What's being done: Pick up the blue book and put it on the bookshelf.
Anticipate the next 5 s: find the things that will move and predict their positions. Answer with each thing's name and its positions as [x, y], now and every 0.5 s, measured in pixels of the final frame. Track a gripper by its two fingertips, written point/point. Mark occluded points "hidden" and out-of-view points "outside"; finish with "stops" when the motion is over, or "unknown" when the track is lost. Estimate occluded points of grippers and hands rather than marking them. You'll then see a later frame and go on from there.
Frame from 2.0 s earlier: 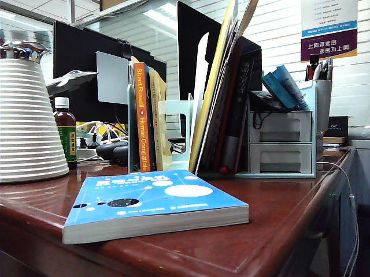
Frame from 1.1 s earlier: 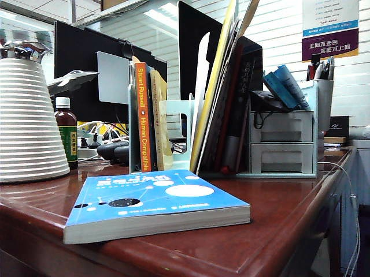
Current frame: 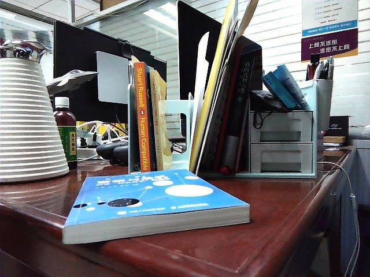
blue book: [150, 203] [150, 203] [150, 203] [150, 203] [150, 203] [150, 203] [151, 203] [156, 202] [158, 200] [149, 198] [155, 185]
robot's left gripper: outside [75, 44]/[76, 44] [64, 105]/[65, 104] [46, 166]/[89, 122] [55, 193]/[99, 147] [68, 205]/[111, 159] [79, 204]/[120, 159] [85, 205]/[126, 160] [102, 203]/[137, 154] [116, 198]/[146, 145] [130, 174]/[132, 169]
robot's right gripper: outside [238, 37]/[238, 37] [231, 87]/[231, 87] [215, 115]/[236, 134] [218, 146]/[228, 154] [228, 153]/[228, 153] [218, 179]/[218, 179] [217, 193]/[218, 193] [211, 195]/[211, 195] [204, 195]/[204, 195] [204, 195]/[204, 195]

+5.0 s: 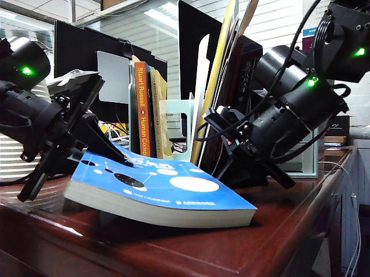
blue book: [155, 186] [158, 145] [159, 60] [159, 3] [160, 4] [160, 5] [163, 14] [167, 28] [169, 49] [173, 56] [179, 97]
robot's left gripper: [130, 174]/[132, 169] [133, 135]/[136, 131] [131, 20]/[133, 15] outside outside outside outside outside [163, 34]/[166, 33] [176, 51]/[179, 51] [171, 51]/[179, 51]
robot's right gripper: [204, 195]/[204, 195] [204, 168]/[204, 168] [206, 95]/[206, 95] [240, 28]/[240, 28] outside outside outside outside outside outside outside

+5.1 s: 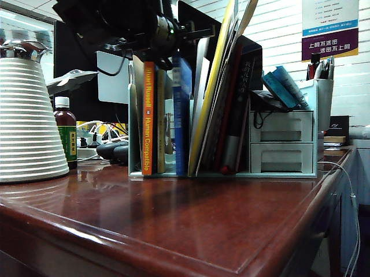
blue book: [182, 115] [178, 115] [172, 115] [172, 115] stops
robot's left gripper: [174, 52]/[185, 50] [174, 52]/[185, 50] outside [161, 15]/[161, 15] [167, 78]/[167, 78] [164, 89]/[164, 89] [159, 50]/[160, 50] outside [59, 24]/[59, 24] [60, 56]/[60, 56] outside
robot's right gripper: outside outside outside outside outside outside outside outside [261, 37]/[261, 37] [267, 62]/[267, 62] [267, 62]/[267, 62]

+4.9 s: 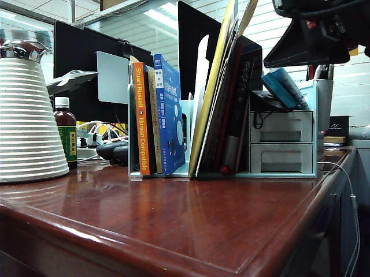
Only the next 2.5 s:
robot's left gripper: [1, 58]/[2, 58] outside outside stops
robot's right gripper: [267, 62]/[267, 62] [266, 62]/[267, 62] [290, 43]/[290, 43] outside outside outside

